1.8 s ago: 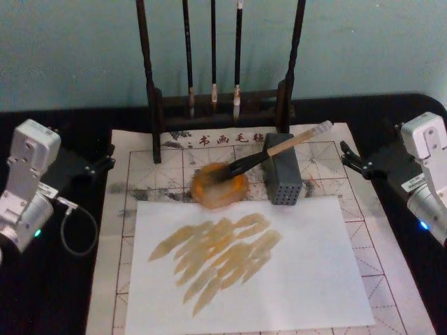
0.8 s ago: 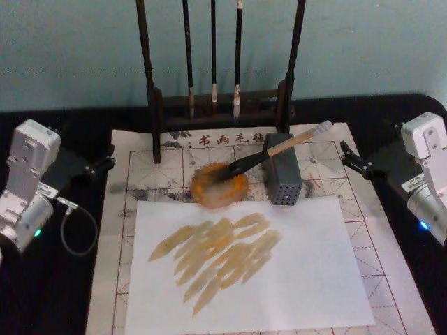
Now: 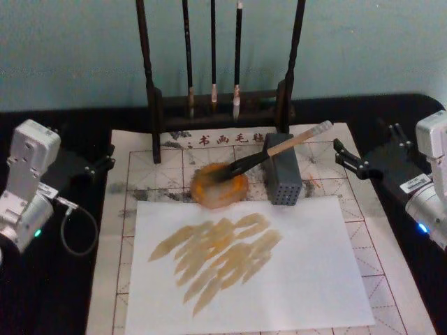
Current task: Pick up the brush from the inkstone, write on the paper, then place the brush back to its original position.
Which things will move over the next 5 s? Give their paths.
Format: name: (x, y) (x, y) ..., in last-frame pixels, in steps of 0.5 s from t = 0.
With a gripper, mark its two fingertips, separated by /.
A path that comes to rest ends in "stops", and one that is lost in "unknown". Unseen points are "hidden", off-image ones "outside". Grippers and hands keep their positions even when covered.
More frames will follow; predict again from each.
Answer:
robot's right gripper: (338, 140)/(378, 119) (325, 139)/(360, 127) (321, 135)/(349, 133) (315, 128)/(336, 134) (309, 123)/(326, 133) (306, 120)/(322, 131) (301, 119)/(317, 130) (298, 118)/(314, 129) (299, 118)/(314, 129) (301, 119)/(312, 127) (306, 123)/(309, 125)

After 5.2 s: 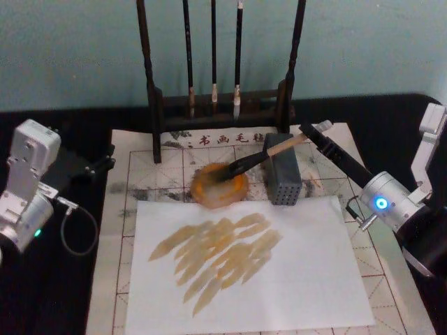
large calligraphy brush with wooden handle: (265, 154) (268, 148) (272, 142) (275, 140) (280, 157) (285, 173) (288, 190) (285, 207) (282, 224) (280, 236) (279, 241)
robot's right gripper: (306, 123)/(309, 125) (306, 123)/(309, 125) (315, 110)/(318, 112) (325, 101)/(327, 104) (338, 103)/(340, 105) (342, 115)/(345, 116) (326, 137)/(328, 137) (316, 162)/(318, 161) (310, 171)/(312, 170) (304, 179)/(306, 177) (304, 184)/(306, 182)

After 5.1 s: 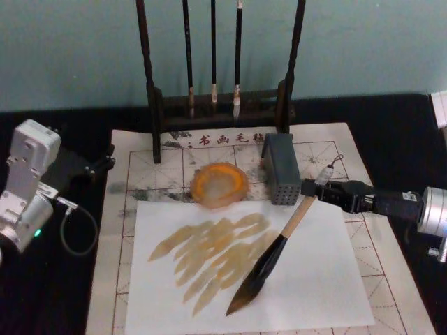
large calligraphy brush with wooden handle: (279, 241) (287, 239) (299, 232) (314, 224) (322, 219) (322, 203) (317, 194) (307, 183) (292, 168) (276, 155) (268, 152)
robot's right gripper: (304, 184)/(306, 182) (313, 183)/(315, 182) (326, 179)/(328, 177) (344, 171)/(347, 169) (354, 167)/(356, 165) (361, 150)/(363, 149) (355, 143)/(357, 143) (348, 136)/(350, 136) (332, 117)/(334, 118) (315, 108)/(318, 110) (305, 108)/(309, 110)

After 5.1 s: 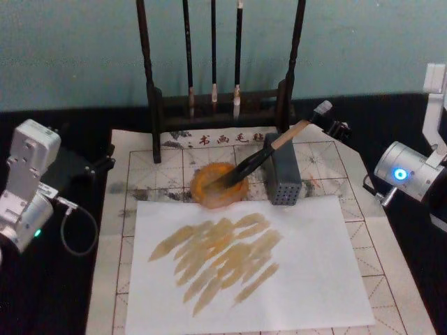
robot's right gripper: (305, 108)/(308, 110) (302, 111)/(305, 113) (302, 114)/(305, 116) (304, 118)/(307, 120) (306, 119)/(309, 121) (305, 118)/(308, 121) (301, 116)/(309, 122) (298, 113)/(313, 124) (299, 112)/(314, 123) (305, 133)/(327, 134) (322, 144)/(356, 134)

